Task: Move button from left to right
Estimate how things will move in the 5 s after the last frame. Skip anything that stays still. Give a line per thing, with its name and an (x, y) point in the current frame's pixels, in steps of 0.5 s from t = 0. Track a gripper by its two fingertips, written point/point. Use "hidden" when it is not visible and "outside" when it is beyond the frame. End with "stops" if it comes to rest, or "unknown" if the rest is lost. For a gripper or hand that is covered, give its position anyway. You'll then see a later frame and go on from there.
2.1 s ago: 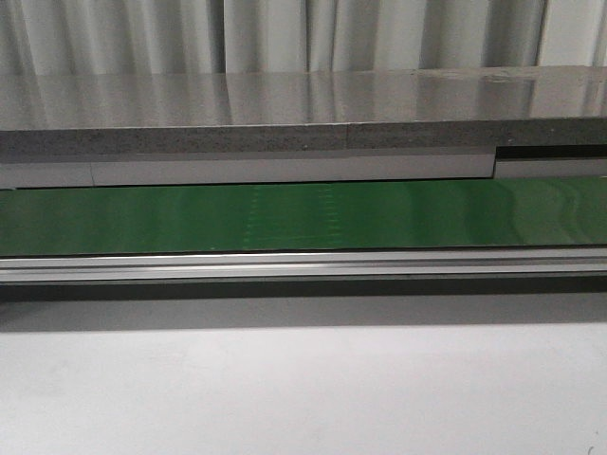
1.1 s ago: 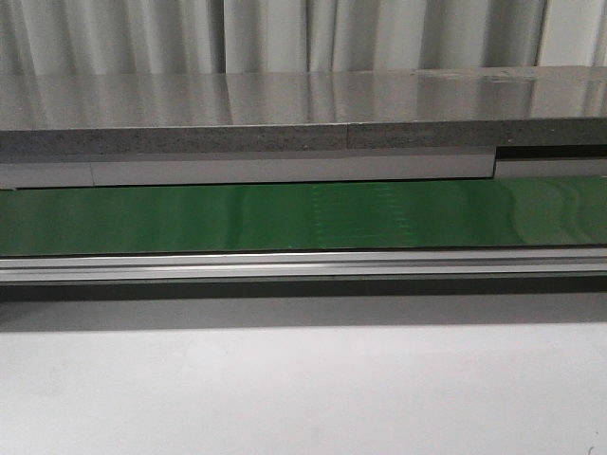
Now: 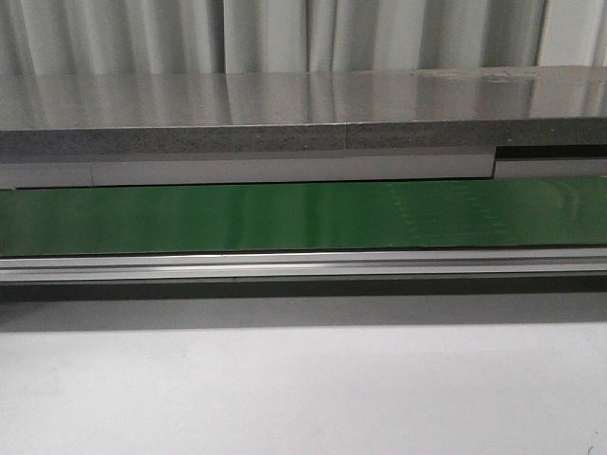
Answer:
black push button with yellow cap: hidden hidden hidden (8, 209) (34, 212) (59, 215) (95, 215) (138, 214) (180, 213) (224, 213) (271, 212)

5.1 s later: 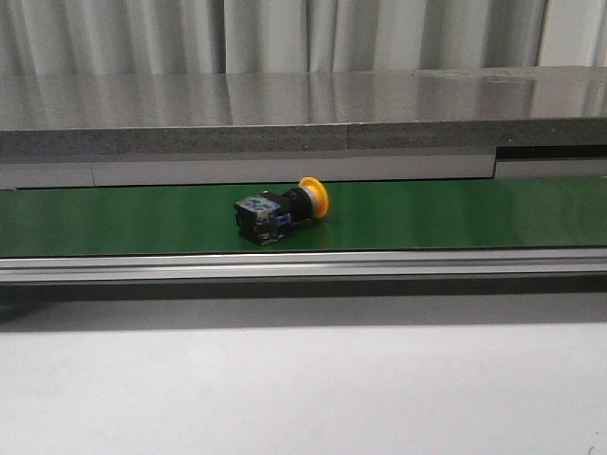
black push button with yellow cap: (281, 211) (324, 210) (367, 209) (411, 208) (448, 206) (464, 201) (464, 151) hidden hidden hidden hidden
robot's right gripper: outside outside (549, 129)/outside (437, 145)/(504, 184) (413, 184)/(475, 220) (442, 192)/(486, 217) (436, 167)/(478, 190) (569, 77)/outside outside outside outside

